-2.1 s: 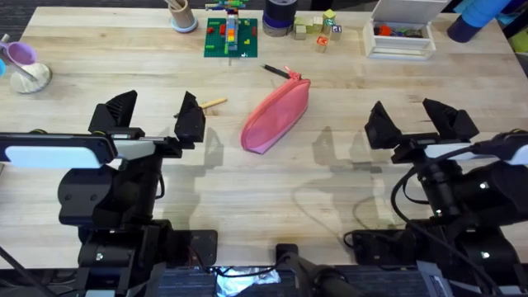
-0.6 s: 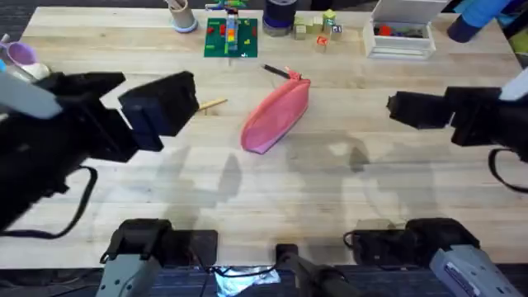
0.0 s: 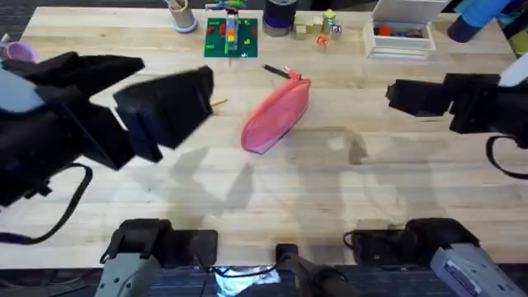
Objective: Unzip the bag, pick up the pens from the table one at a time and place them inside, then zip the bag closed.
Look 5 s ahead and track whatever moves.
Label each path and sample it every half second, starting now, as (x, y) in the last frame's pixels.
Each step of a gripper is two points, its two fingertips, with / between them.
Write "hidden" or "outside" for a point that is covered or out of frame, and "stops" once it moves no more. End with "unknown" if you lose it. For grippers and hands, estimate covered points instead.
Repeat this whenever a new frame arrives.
robot's left gripper: (142, 61)/(201, 67) (171, 89)/(224, 130) (185, 104)/(227, 149) (186, 110)/(226, 152) (199, 122)/(231, 157) (206, 120)/(235, 150) (223, 121)/(246, 146) (234, 118)/(256, 143) (242, 119)/(262, 145) (250, 123)/(261, 138) (255, 129)/(255, 129)

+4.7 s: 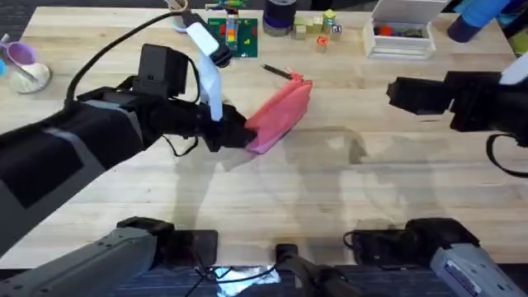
robot's right gripper: (393, 86)/(439, 87) (381, 81)/(422, 80) (335, 64)/(371, 56) (308, 50)/(342, 38) (305, 54)/(338, 42) (292, 66)/(321, 58) (278, 74)/(304, 65) (276, 81)/(301, 72) (284, 79)/(298, 75) (291, 73)/(297, 71) (294, 68)/(294, 68)

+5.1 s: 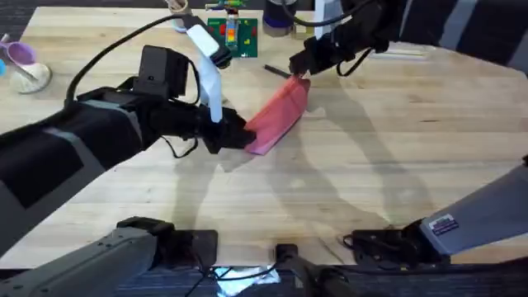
robot's left gripper: (254, 132)/(254, 132) (255, 131)/(255, 131) (254, 132)/(254, 132) (254, 132)/(254, 132) (254, 132)/(254, 132) (254, 133)/(254, 133) (254, 132)/(254, 132) (254, 132)/(254, 132) (245, 121)/(264, 146) (244, 120)/(264, 144) (224, 110)/(251, 137)
robot's right gripper: (294, 67)/(295, 67) (296, 58)/(296, 58) (281, 71)/(281, 71) (254, 90)/(254, 90) (236, 107)/(237, 107) (234, 109)/(240, 108) (231, 99)/(265, 87) (267, 66)/(302, 52) (282, 65)/(317, 44) (289, 77)/(319, 46) (296, 69)/(310, 20)

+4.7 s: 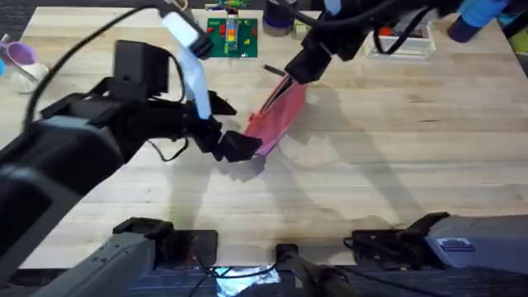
robot's left gripper: (237, 113)/(260, 138) (218, 104)/(248, 136) (211, 102)/(243, 136) stops
robot's right gripper: (292, 64)/(318, 25) (297, 74)/(302, 21) (303, 77)/(293, 23) (301, 85)/(292, 49) (295, 70)/(295, 70) (284, 90)/(284, 90) (278, 93)/(278, 93) (277, 99)/(277, 99) (283, 112)/(269, 88) (285, 117)/(266, 85) (289, 110)/(275, 73)

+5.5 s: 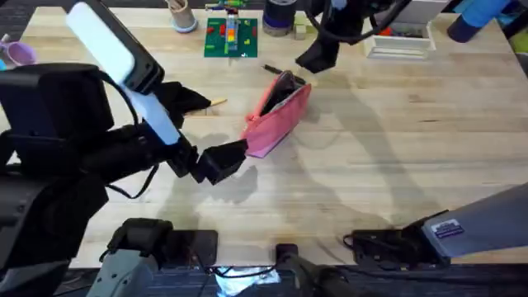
robot's right gripper: (296, 57)/(307, 16) (291, 48)/(304, 7) (290, 52)/(307, 23) (286, 51)/(308, 33) (285, 62)/(307, 47) (272, 68)/(293, 51) (272, 74)/(294, 57) (273, 75)/(294, 58) (279, 71)/(291, 61) (285, 64)/(285, 64) (287, 66)/(287, 66)

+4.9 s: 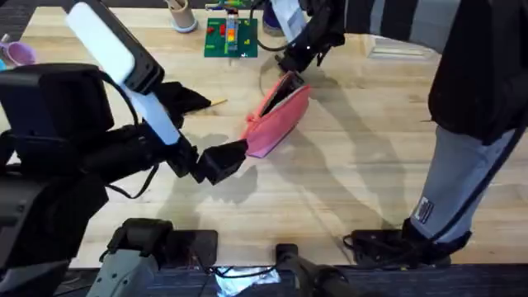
black pen: (291, 69) (303, 67) (322, 58) (331, 47) (325, 41) (317, 50) (308, 64) (293, 83) (280, 98) hidden hidden
robot's right gripper: (285, 64)/(285, 64) (294, 54)/(294, 54) (314, 59)/(315, 59) (325, 42)/(325, 42) (321, 28)/(321, 28) (313, 55)/(313, 55) (305, 66)/(305, 66) (296, 83)/(296, 83) (282, 95)/(282, 94) (268, 103)/(268, 103) (269, 109)/(269, 109)

